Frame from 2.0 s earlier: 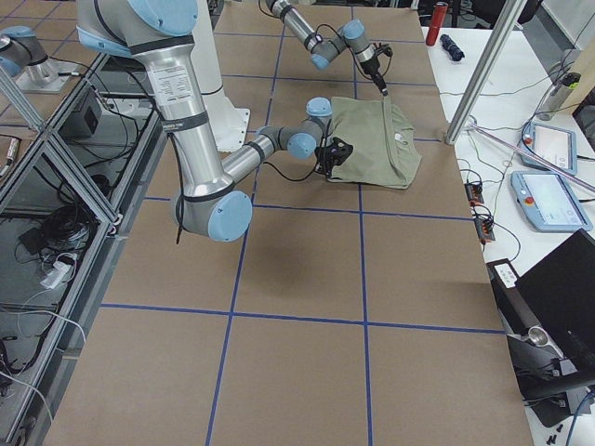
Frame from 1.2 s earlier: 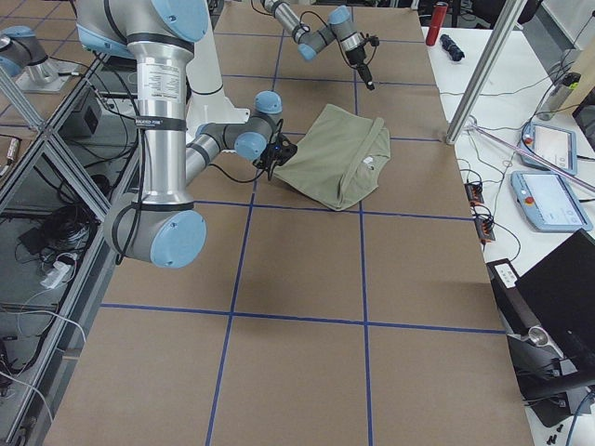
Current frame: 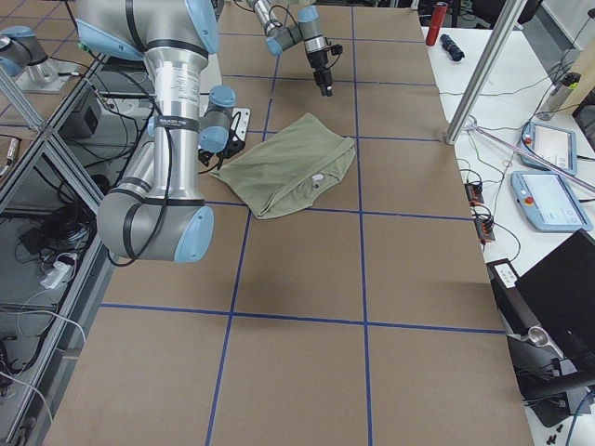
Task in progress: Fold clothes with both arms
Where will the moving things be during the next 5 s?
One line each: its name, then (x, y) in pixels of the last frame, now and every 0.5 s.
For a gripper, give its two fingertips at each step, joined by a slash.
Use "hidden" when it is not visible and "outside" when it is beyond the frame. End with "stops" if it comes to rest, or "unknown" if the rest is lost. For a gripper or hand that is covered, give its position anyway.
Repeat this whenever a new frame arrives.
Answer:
olive green shirt: (288, 167) (288, 167) (288, 167) (288, 167) (288, 168) (301, 162) (320, 153) (339, 144) (344, 141) stops
robot's left gripper: (324, 97)/(329, 98) (303, 109)/(308, 113) (302, 114)/(306, 117) (303, 115)/(306, 118) (305, 117)/(307, 120) (328, 108)/(328, 108) (377, 106)/(377, 106) (395, 108)/(395, 109) (372, 94)/(375, 95) (362, 84)/(365, 85) (361, 83)/(364, 85)
robot's right gripper: (219, 158)/(208, 165) (266, 150)/(247, 162) (274, 151)/(255, 163) (275, 152)/(255, 164) (275, 155)/(256, 167) (275, 155)/(256, 167) (281, 153)/(261, 165) (295, 138)/(276, 152) (309, 132)/(294, 147) (306, 139)/(300, 154) (296, 146)/(295, 156)

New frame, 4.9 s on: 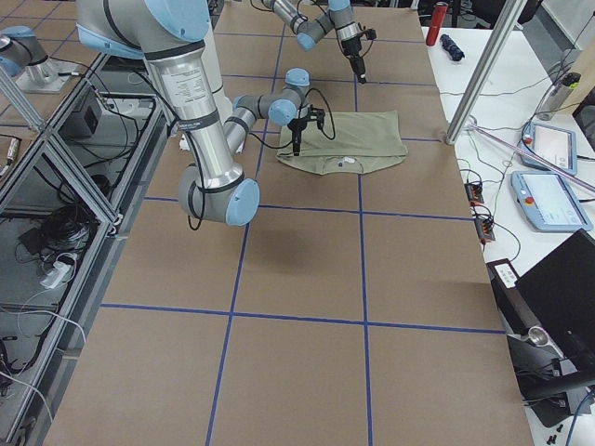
robot's right gripper: (297, 145)/(296, 156) (291, 148)/(292, 156) (292, 150)/(294, 157) (293, 151)/(295, 157) (294, 154)/(294, 154) (294, 157)/(294, 157) (284, 165)/(284, 165) (284, 158)/(284, 166) (291, 145)/(281, 160) (296, 148)/(280, 160) (289, 149)/(273, 161)

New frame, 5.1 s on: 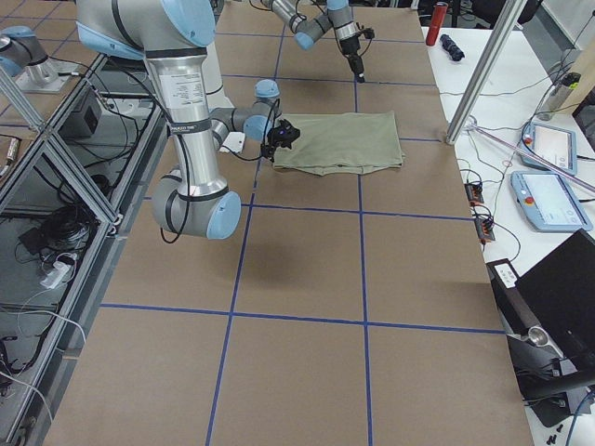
robot's left gripper: (360, 82)/(363, 84) (360, 82)/(363, 84) (360, 82)/(363, 84) (360, 82)/(363, 84) (360, 82)/(363, 83) (359, 82)/(361, 83) (336, 89)/(340, 89) (299, 107)/(305, 107) (285, 113)/(290, 115) (277, 116)/(283, 118) (277, 117)/(280, 118)
robot's right gripper: (289, 150)/(273, 162) (291, 152)/(275, 164) (294, 154)/(278, 165) (292, 157)/(280, 165) (289, 158)/(284, 162) (288, 157)/(287, 158) (287, 153)/(286, 154) (283, 153)/(282, 154) stops

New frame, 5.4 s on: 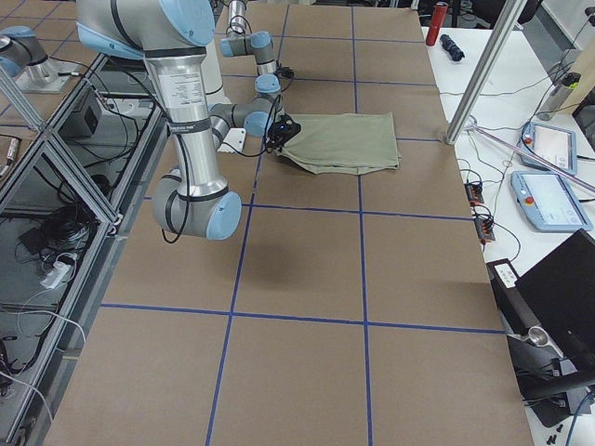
olive green shirt: (338, 143) (328, 141) (323, 141) (332, 143) (337, 145) (339, 146) (341, 147) (343, 145) (346, 142) stops
robot's left gripper: (278, 118)/(279, 118) (271, 111)/(271, 111) (267, 92)/(268, 92) (308, 92)/(308, 92) (341, 99)/(341, 99) (355, 105)/(355, 105) (371, 109)/(371, 109) (379, 99)/(382, 101) (376, 73)/(378, 75) (372, 37)/(370, 40) (361, 8)/(359, 12)
robot's right gripper: (282, 151)/(281, 152) (275, 144)/(274, 145) (271, 133)/(270, 134) (310, 131)/(308, 132) (341, 136)/(339, 137) (355, 145)/(354, 146) (377, 153)/(369, 160) (395, 164)/(385, 181) (396, 172)/(386, 191) (394, 209)/(389, 234) (379, 251)/(379, 281)

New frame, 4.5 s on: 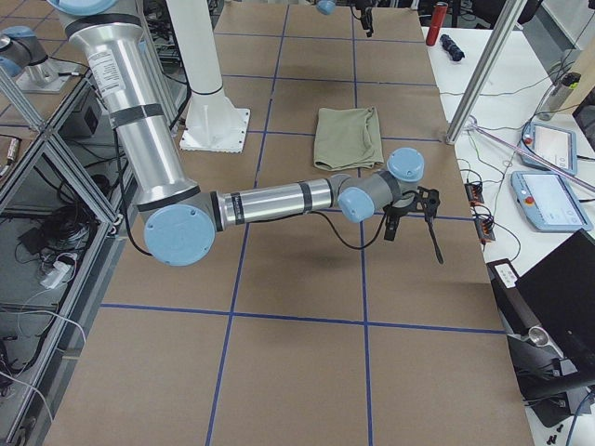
robot's left gripper: (372, 37)/(370, 40) (361, 8)/(359, 13) outside/(352, 3) outside outside outside outside outside outside outside outside
robot's right gripper: (394, 208)/(389, 233) (380, 251)/(379, 280) (363, 262)/(365, 294) (348, 256)/(349, 287) (346, 257)/(348, 288) (345, 260)/(346, 290) (345, 258)/(347, 289) (346, 257)/(348, 288) (347, 255)/(349, 286) stops

